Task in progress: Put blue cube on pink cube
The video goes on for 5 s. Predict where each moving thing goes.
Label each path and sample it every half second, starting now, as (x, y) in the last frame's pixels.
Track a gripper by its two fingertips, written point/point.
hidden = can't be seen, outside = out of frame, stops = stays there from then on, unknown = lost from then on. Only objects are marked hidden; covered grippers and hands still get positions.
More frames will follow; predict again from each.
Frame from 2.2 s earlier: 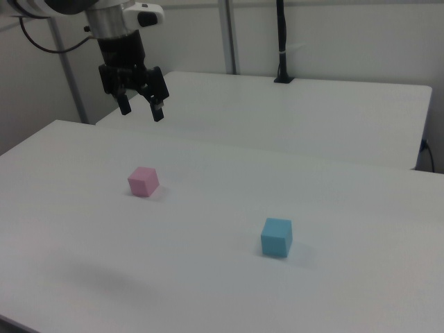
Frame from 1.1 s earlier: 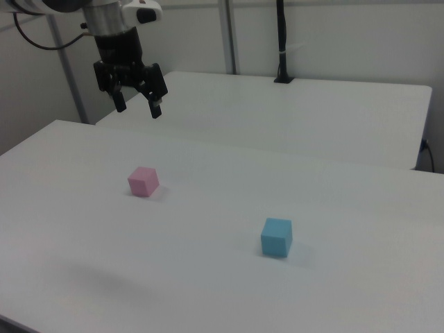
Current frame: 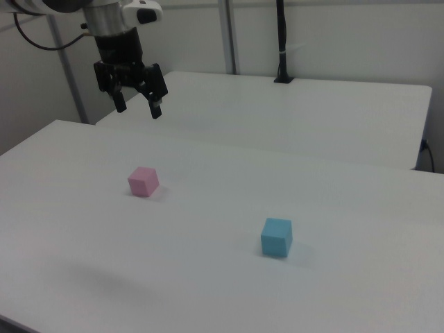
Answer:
blue cube: (277, 237) (277, 237) (277, 237) (277, 237) (277, 237) (277, 237) (277, 237) (276, 236) (273, 231) (269, 226) (251, 206)
gripper: (157, 117)/(125, 112) (157, 118)/(124, 112) (157, 120)/(125, 114) (182, 128)/(146, 123) (238, 157)/(197, 151) (284, 194)/(245, 186) (294, 211)/(257, 203) (296, 222)/(261, 216) (295, 231)/(260, 225) (288, 239)/(264, 235) (268, 210)/(248, 206)

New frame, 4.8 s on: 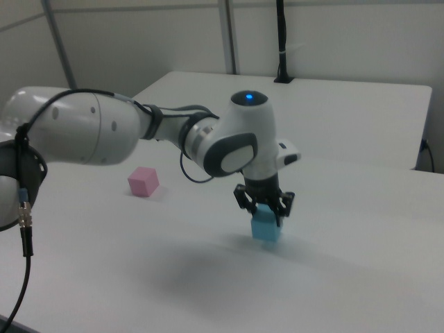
blue cube: (267, 223) (216, 172) (188, 162) (160, 152) (138, 146) (136, 155) (135, 163) (137, 165) stops
gripper: (279, 224)/(258, 220) (225, 173)/(206, 166) (175, 143)/(158, 137) (154, 136)/(137, 132) (149, 149)/(134, 145) (147, 158)/(132, 155) (144, 164)/(130, 160) (146, 166)/(132, 163) (149, 167)/(131, 164) (153, 158)/(132, 153) (153, 131)/(133, 126)

